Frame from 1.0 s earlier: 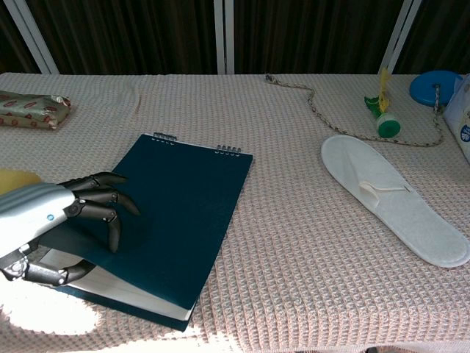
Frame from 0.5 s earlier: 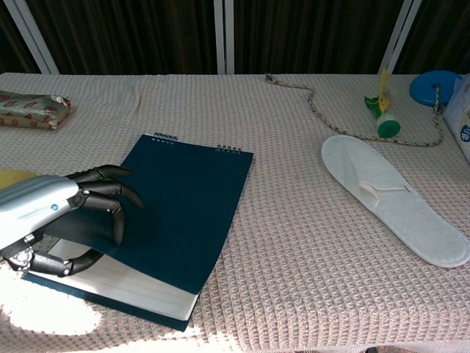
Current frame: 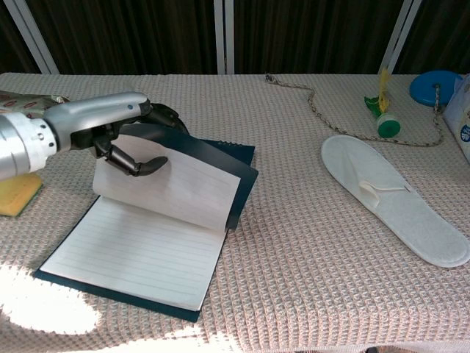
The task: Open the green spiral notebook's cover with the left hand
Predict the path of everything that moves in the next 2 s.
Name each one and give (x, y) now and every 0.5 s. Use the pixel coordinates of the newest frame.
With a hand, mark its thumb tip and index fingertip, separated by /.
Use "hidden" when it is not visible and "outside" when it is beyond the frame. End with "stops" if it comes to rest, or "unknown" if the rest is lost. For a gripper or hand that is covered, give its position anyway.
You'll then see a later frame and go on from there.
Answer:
green spiral notebook: (152, 219) (164, 190) (169, 175) (167, 192) (166, 197)
left robot hand: (167, 159)/(184, 146) (215, 69)/(222, 56) (229, 32)/(233, 12) outside (70, 115)/(77, 49)

